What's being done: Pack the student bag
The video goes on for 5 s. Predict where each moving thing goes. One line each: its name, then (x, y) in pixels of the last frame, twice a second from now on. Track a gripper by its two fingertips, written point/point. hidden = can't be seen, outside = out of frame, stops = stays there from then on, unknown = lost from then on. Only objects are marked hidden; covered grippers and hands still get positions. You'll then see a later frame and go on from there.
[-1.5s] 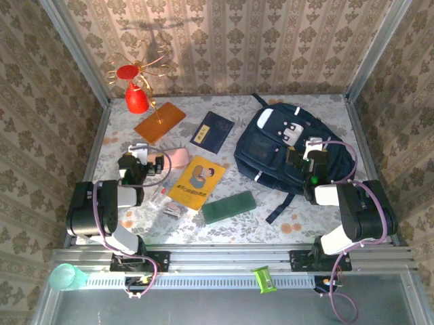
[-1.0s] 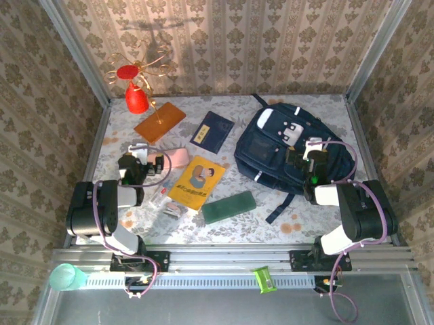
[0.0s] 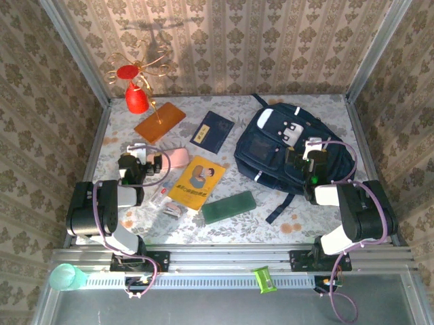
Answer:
navy backpack: (292, 150) (292, 150) (292, 150) (290, 146) (290, 141) (291, 137) (292, 136) (292, 139) (290, 141) (280, 141) (265, 139)
robot's left gripper: (133, 148)/(156, 150) (122, 138)/(147, 134) (193, 148)/(214, 151) (232, 155)/(247, 157) (243, 138)/(258, 138) (233, 125)/(249, 125) (258, 157)/(274, 156) (267, 152)/(276, 151) (259, 148)/(260, 148) (240, 138)/(240, 138) (222, 131)/(223, 131)
robot's right gripper: (293, 148)/(317, 149) (305, 130)/(330, 138) (327, 153)/(342, 163) (318, 156)/(319, 156) (312, 136)/(312, 137) (316, 128)/(316, 129) (305, 125)/(305, 126) (302, 126)/(302, 127) (301, 139)/(301, 140) (285, 152)/(287, 155) (288, 149)/(301, 157)

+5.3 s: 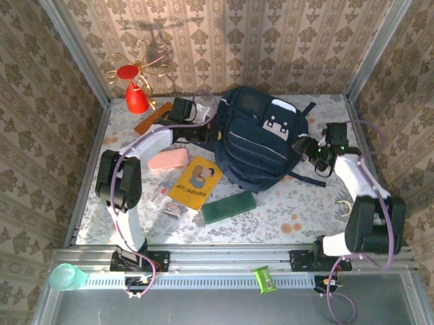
navy backpack: (261, 138) (261, 137) (262, 135) (265, 135) (268, 135) (273, 134) (271, 132) (266, 130) (265, 129) stops
robot's left gripper: (223, 131)/(223, 131) (223, 131)/(223, 132) (219, 112)/(222, 112) (197, 108)/(212, 109) (210, 159)/(227, 162) (221, 145)/(235, 146) (216, 120)/(230, 120) (210, 141)/(225, 145) (241, 153)/(253, 162) (247, 142)/(256, 148) (250, 139)/(255, 142)
robot's right gripper: (298, 148)/(311, 159) (296, 136)/(301, 142) (303, 141)/(303, 142) (292, 151)/(292, 152) (292, 137)/(292, 138) (298, 134)/(298, 135) (278, 138)/(279, 140) (274, 140)/(274, 141) (269, 130)/(270, 131) stops

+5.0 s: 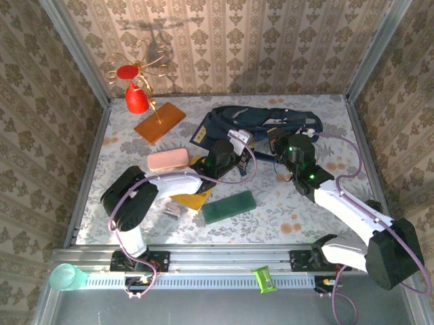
navy backpack: (262, 127) (262, 127) (274, 131) (279, 130) stops
robot's left gripper: (250, 139)/(255, 142) (251, 141)/(251, 141) (233, 145)/(233, 145) (232, 154)/(232, 154) (235, 146)/(245, 156) (237, 144)/(245, 155) (242, 143)/(249, 154) (246, 150)/(248, 155) (246, 153)/(246, 154) stops
robot's right gripper: (269, 130)/(269, 131) (271, 132)/(271, 133) (288, 147)/(289, 147) (300, 147)/(301, 148) stops

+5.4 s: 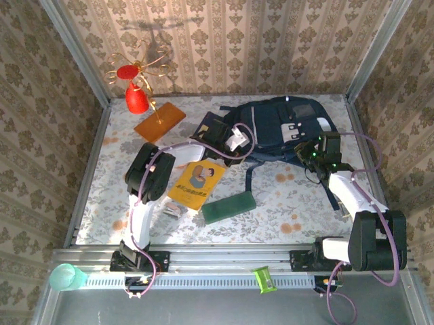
robot's left gripper: (247, 154)/(247, 154) (238, 151)/(238, 151) (247, 158)/(247, 158) (253, 162)/(253, 162) (251, 162)/(251, 162) (247, 159)/(247, 159) (242, 156)/(242, 156) (253, 171)/(253, 171) (256, 170)/(256, 170) (248, 166)/(248, 166) (246, 165)/(246, 165)
robot's right gripper: (298, 148)/(298, 149) (305, 150)/(305, 151) (304, 143)/(314, 150) (284, 154)/(299, 169) (280, 159)/(286, 167) (296, 162)/(297, 162) (305, 151)/(305, 152) (300, 148)/(311, 157) (275, 163)/(286, 172) (298, 165)/(299, 166) (301, 158)/(308, 165)

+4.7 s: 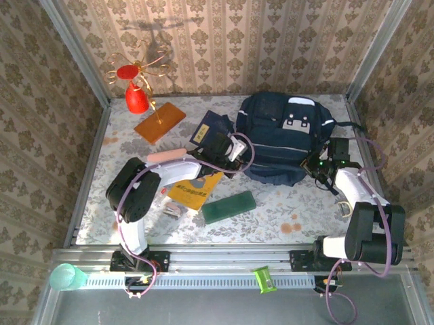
navy backpack: (283, 137) (281, 139) (280, 139) (281, 139) (283, 136) (285, 134) (277, 136) (274, 137) stops
robot's left gripper: (243, 161)/(243, 161) (250, 169)/(250, 169) (252, 169)/(252, 169) (249, 167)/(249, 167) (245, 148)/(245, 148) (239, 141)/(239, 141) (229, 138)/(229, 138) (233, 140)/(233, 140) (232, 143)/(232, 143) (232, 141)/(232, 141) (224, 140)/(230, 144)
robot's right gripper: (304, 166)/(304, 166) (294, 165)/(307, 176) (278, 180)/(287, 187) (301, 177)/(301, 177) (319, 167)/(320, 167) (323, 165)/(324, 165) (328, 163)/(328, 164) (283, 165)/(298, 174) (295, 168)/(297, 169) (310, 162)/(310, 162) (295, 169)/(296, 170)

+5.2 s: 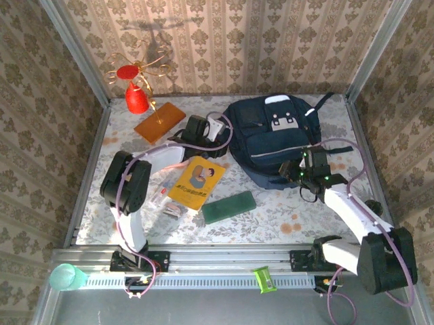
robot's left gripper: (223, 139)/(230, 143) (240, 148)/(248, 152) (251, 149)/(261, 152) (256, 148)/(259, 148) (256, 140)/(256, 140) (248, 134)/(248, 134) (247, 131)/(247, 131) (232, 122)/(240, 124) (206, 131)/(217, 132) (188, 156)/(202, 158) (181, 169)/(196, 171)
robot's right gripper: (283, 168)/(291, 173) (289, 154)/(308, 159) (288, 155)/(303, 161) (287, 160)/(300, 167) (284, 153)/(301, 157) (260, 158)/(277, 148) (258, 159)/(263, 153) (263, 142)/(264, 141) (273, 125)/(274, 125) (272, 124)/(273, 124) (266, 142)/(278, 138)

